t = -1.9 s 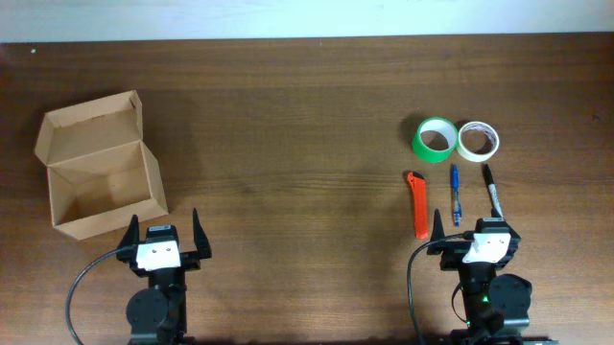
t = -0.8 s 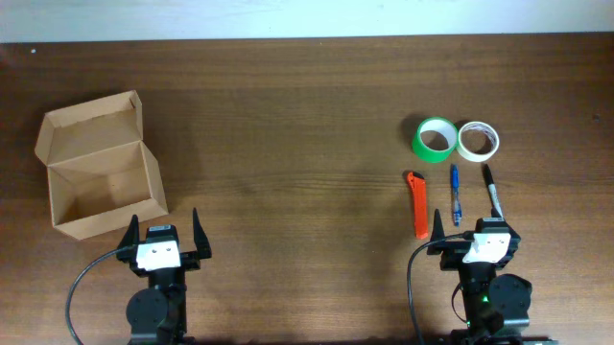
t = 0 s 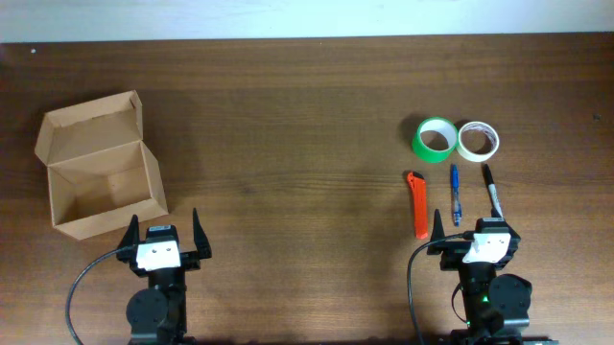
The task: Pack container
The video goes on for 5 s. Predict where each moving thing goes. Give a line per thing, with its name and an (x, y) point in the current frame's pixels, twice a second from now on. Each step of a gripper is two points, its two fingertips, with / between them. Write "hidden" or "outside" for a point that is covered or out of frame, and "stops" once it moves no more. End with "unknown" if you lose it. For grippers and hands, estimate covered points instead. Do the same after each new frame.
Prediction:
open cardboard box: (101, 165) (101, 165) (101, 165) (101, 165) (101, 165) (101, 165) (101, 165) (110, 157) (162, 78) (294, 65) (323, 105)
robot's left gripper: (138, 218)/(191, 211) (166, 214)/(215, 214) (133, 183)/(192, 181) (115, 90)/(176, 86) (127, 114)/(184, 113) (123, 156)/(162, 147) (136, 172)/(170, 160) (159, 169)/(159, 169) (223, 81)/(223, 81) (347, 97)/(347, 97) (374, 156)/(374, 156)
robot's right gripper: (438, 211)/(491, 210) (437, 211)/(490, 210) (447, 199)/(499, 200) (490, 112)/(552, 121) (522, 126)/(575, 146) (592, 151)/outside (589, 151)/outside (588, 152)/outside (588, 152)/outside (587, 151)/outside (585, 152)/outside

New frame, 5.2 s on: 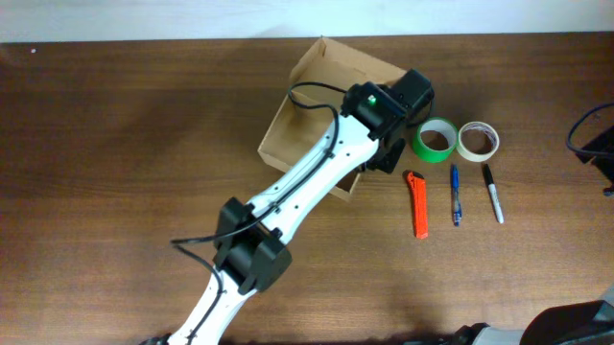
open cardboard box: (333, 118) (342, 120) (345, 130) (339, 143) stops
green tape roll: (435, 140) (435, 140) (435, 140) (435, 140) (435, 140) (435, 140) (435, 140) (435, 139) (435, 138) (435, 136) (399, 89)
robot's left gripper: (368, 158)/(368, 158) (379, 153)/(380, 153) (381, 162)/(382, 162) (362, 169)/(389, 176) (354, 120)/(400, 136) (206, 48)/(263, 48) (68, 89)/(121, 67) (57, 122)/(106, 98) stops
robot's right gripper: (584, 152)/outside (582, 153)/outside (582, 153)/outside (582, 153)/outside (585, 149)/outside (488, 128)/(528, 145) (438, 135)/(474, 147) (450, 131)/(475, 144) (445, 147)/(461, 157) (451, 149)/(452, 149) (448, 55)/(449, 56)

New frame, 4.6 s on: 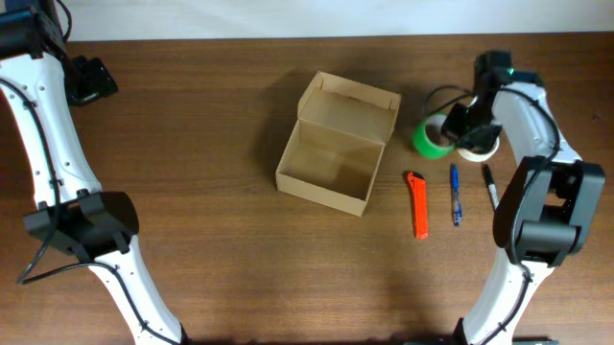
green tape roll: (435, 136) (391, 77) (356, 95) (323, 132) (313, 147) (311, 150) stops
robot's right gripper: (454, 139)/(455, 139) (424, 56)/(424, 56) (357, 105)/(357, 105) (340, 125)/(340, 125) (330, 138)/(330, 138) (327, 143)/(327, 143) (323, 144)/(328, 141) (327, 133)/(335, 130) (485, 46)/(541, 49) (513, 116)/(546, 133) (477, 151)/(506, 168)

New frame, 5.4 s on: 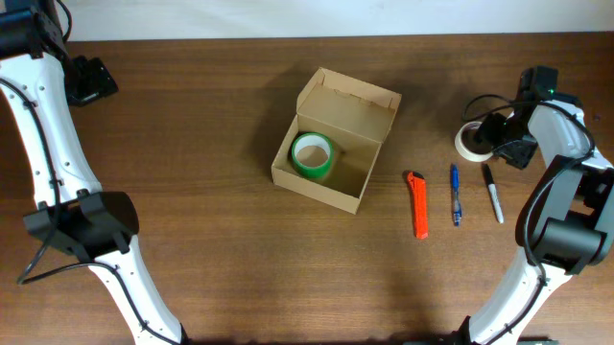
white tape roll: (477, 141) (477, 143) (452, 118) (407, 66) (314, 125) (317, 136) (316, 145) (312, 144) stops
robot's right gripper: (478, 142)/(506, 159) (482, 152)/(497, 161) (480, 156)/(480, 156) (434, 57)/(435, 57) (326, 120)/(327, 119) (335, 128)/(336, 127) (333, 137)/(333, 137) (327, 140)/(328, 140) (317, 139)/(327, 134) (317, 108)/(334, 100) (484, 47)/(528, 46)

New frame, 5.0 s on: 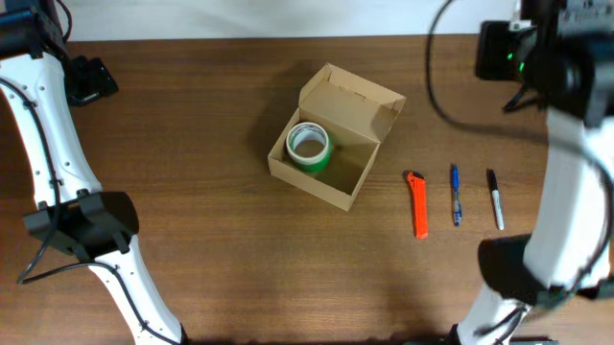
orange utility knife: (418, 204) (418, 204) (418, 204) (418, 204) (418, 204) (433, 155) (406, 122) (334, 150) (322, 156) (322, 160) (320, 168)
robot's right gripper: (488, 52)/(531, 53) (445, 148)/(477, 146) (411, 197)/(442, 196) (406, 201)/(436, 203) (418, 207)/(425, 208) (425, 172)/(433, 172) (405, 123)/(413, 119) (320, 156)/(325, 150) (323, 154)/(327, 150) (323, 162)/(326, 159) (323, 170)/(327, 166)

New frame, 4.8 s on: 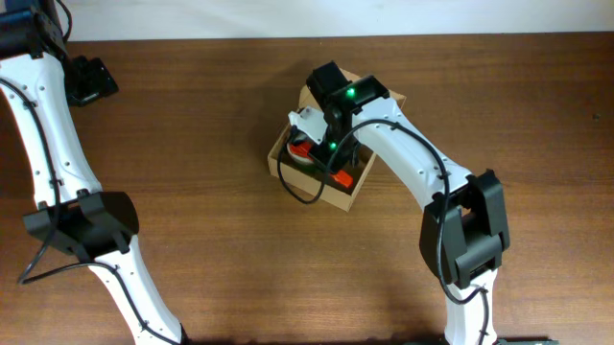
orange utility knife: (321, 165) (319, 172) (317, 176) (316, 181) stops
robot's right gripper: (323, 167)/(326, 163) (320, 176)/(323, 172) (314, 187)/(322, 176) (313, 183)/(322, 171) (335, 92)/(357, 77) (463, 96)/(495, 94) (476, 178)/(514, 178) (450, 187)/(480, 190) (448, 190)/(465, 193) (446, 192)/(462, 195) (451, 199)/(453, 199)

